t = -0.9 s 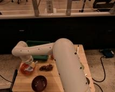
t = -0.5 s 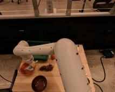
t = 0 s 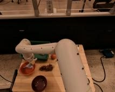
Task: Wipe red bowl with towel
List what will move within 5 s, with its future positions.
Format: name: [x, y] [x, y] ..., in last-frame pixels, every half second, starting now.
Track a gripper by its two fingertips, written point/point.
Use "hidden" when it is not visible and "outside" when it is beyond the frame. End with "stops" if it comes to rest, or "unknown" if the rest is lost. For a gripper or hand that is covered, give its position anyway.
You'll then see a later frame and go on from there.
small blue-gray towel: [29, 66] [26, 68] [24, 71] [29, 69] [28, 67] [23, 70] [24, 69] [26, 68] [25, 69] [26, 70] [26, 70]
robot's right gripper: [32, 65]/[31, 65] [27, 65]/[26, 65] [25, 71]/[24, 71] [30, 69]/[28, 69] [29, 66]/[28, 66] [24, 70]/[23, 70] [28, 71]/[27, 71] [31, 67]/[29, 67] [26, 69]/[25, 69] [27, 70]/[26, 71] [27, 71]/[26, 71]

